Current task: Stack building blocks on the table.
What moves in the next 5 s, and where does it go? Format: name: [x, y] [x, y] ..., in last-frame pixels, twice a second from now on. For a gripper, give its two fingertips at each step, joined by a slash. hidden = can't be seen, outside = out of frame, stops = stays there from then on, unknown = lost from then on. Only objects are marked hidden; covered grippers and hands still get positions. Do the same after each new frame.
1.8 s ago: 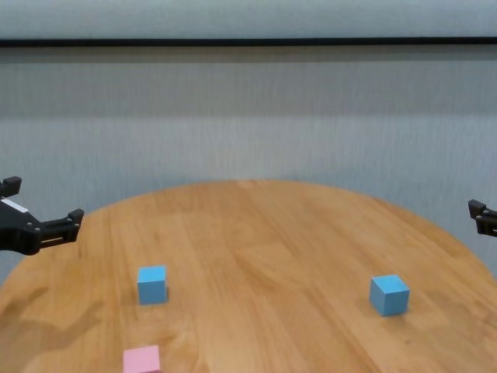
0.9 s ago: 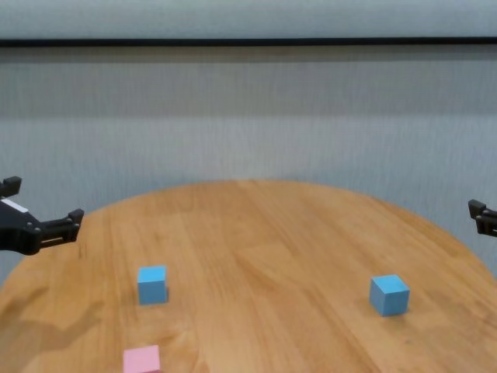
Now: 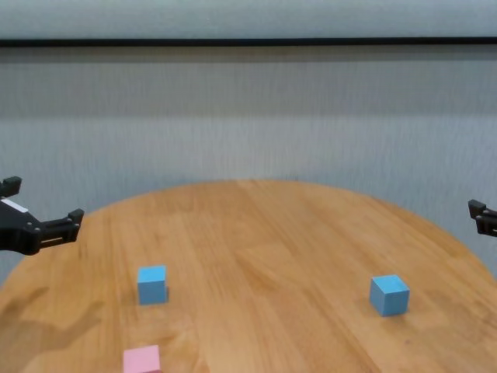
robot's left gripper: [16, 170]/[75, 201] [15, 161]/[73, 197] [30, 156]/[82, 201] [85, 180]/[127, 232] [143, 212]/[178, 269] [159, 242]/[187, 302] [156, 271]/[181, 331] [158, 283]/[181, 342] [154, 294]/[177, 352] [152, 304]/[174, 362] [150, 312]/[172, 369]

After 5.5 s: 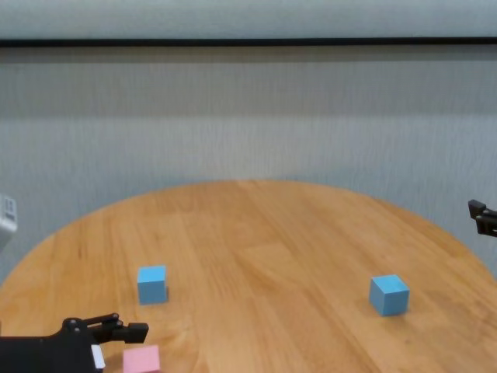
pink cube: [142, 367] [147, 369] [148, 371] [183, 320] [218, 267] [256, 221] [262, 221] [260, 217] [262, 237] [266, 263] [258, 269]
robot's left gripper: [151, 320]/outside [159, 334]/outside [164, 343]/outside [163, 332]/[173, 358] [194, 262]/[206, 284] [251, 200]/[268, 220] [263, 192]/[281, 208] [258, 198]/[276, 212] [262, 224]/[279, 238] [263, 242]/[280, 256] [257, 245]/[274, 258]

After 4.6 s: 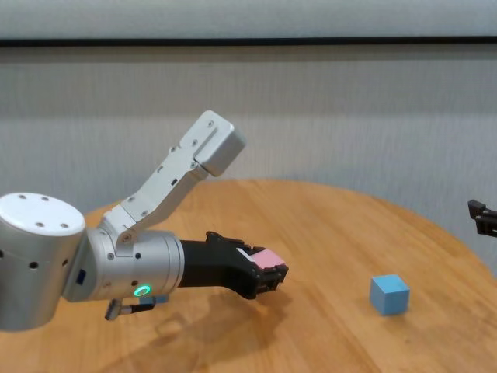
pink cube: [266, 268] [256, 269] [248, 270] [251, 273] stops
robot's left gripper: [263, 244]/[280, 258] [254, 245]/[271, 257] [245, 247]/[262, 259] [245, 247]/[265, 260] [237, 228]/[269, 248] [206, 189]/[248, 214] [156, 173]/[199, 200] [122, 176]/[166, 204] stops
robot's right gripper: [469, 204]/outside [469, 204]/outside [469, 204]/outside [469, 204]/outside [469, 204]/outside [469, 204]/outside [469, 204]/outside [466, 205]/outside [444, 210]/outside [422, 220]/[484, 200] [404, 234]/[467, 224]

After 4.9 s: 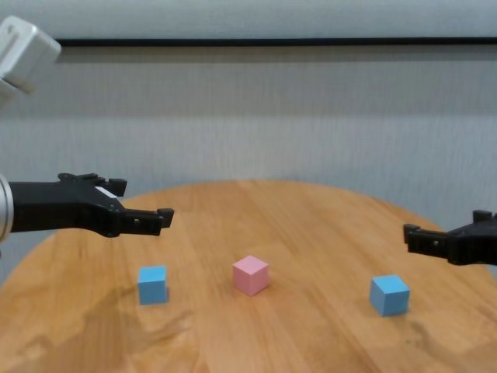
blue cube: [389, 295] [389, 295] [389, 295] [389, 295] [389, 295] [389, 295] [389, 295] [389, 295] [389, 295] [389, 295] [376, 276]
robot's right gripper: [407, 231]/[470, 220] [393, 250]/[457, 242] [379, 267]/[442, 258] [373, 276]/[435, 266] [363, 281]/[425, 273] [358, 285]/[418, 277] [353, 286]/[413, 278] [350, 288]/[409, 280] [351, 290]/[408, 283] [359, 290]/[403, 286] [362, 284]/[389, 281]

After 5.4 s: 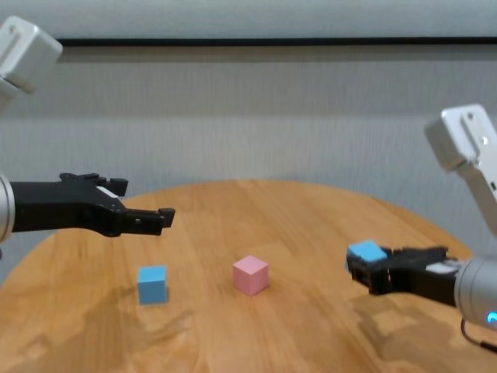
blue cube: [366, 261] [347, 222] [316, 228] [289, 241] [262, 236] [257, 235] [255, 238] [252, 242] [248, 246] [251, 247] [253, 249]
robot's right gripper: [352, 258]/[373, 254] [328, 227]/[347, 221] [299, 228]/[316, 220] [272, 238]/[288, 229] [247, 238]/[262, 229] [240, 236]/[256, 229] [237, 244]/[253, 236] [235, 248]/[251, 240] [233, 245]/[250, 237] [234, 243]/[250, 235] [237, 248]/[253, 241]

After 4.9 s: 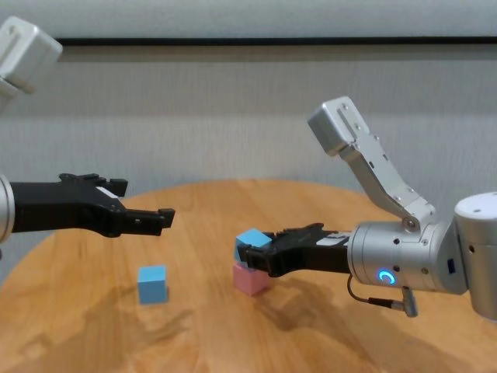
robot's left gripper: [125, 176]/[169, 204] [125, 176]/[169, 204] [125, 176]/[169, 204] [125, 176]/[169, 204] [126, 176]/[169, 204] [123, 176]/[167, 204] [113, 179]/[159, 209] [114, 193]/[163, 221] [117, 210]/[169, 235] [120, 227]/[172, 249] [125, 237]/[176, 258]
robot's right gripper: [236, 247]/[253, 239] [236, 251]/[253, 243] [231, 244]/[255, 233] [243, 211]/[282, 196] [307, 176]/[354, 160] [355, 191]/[404, 177] stops

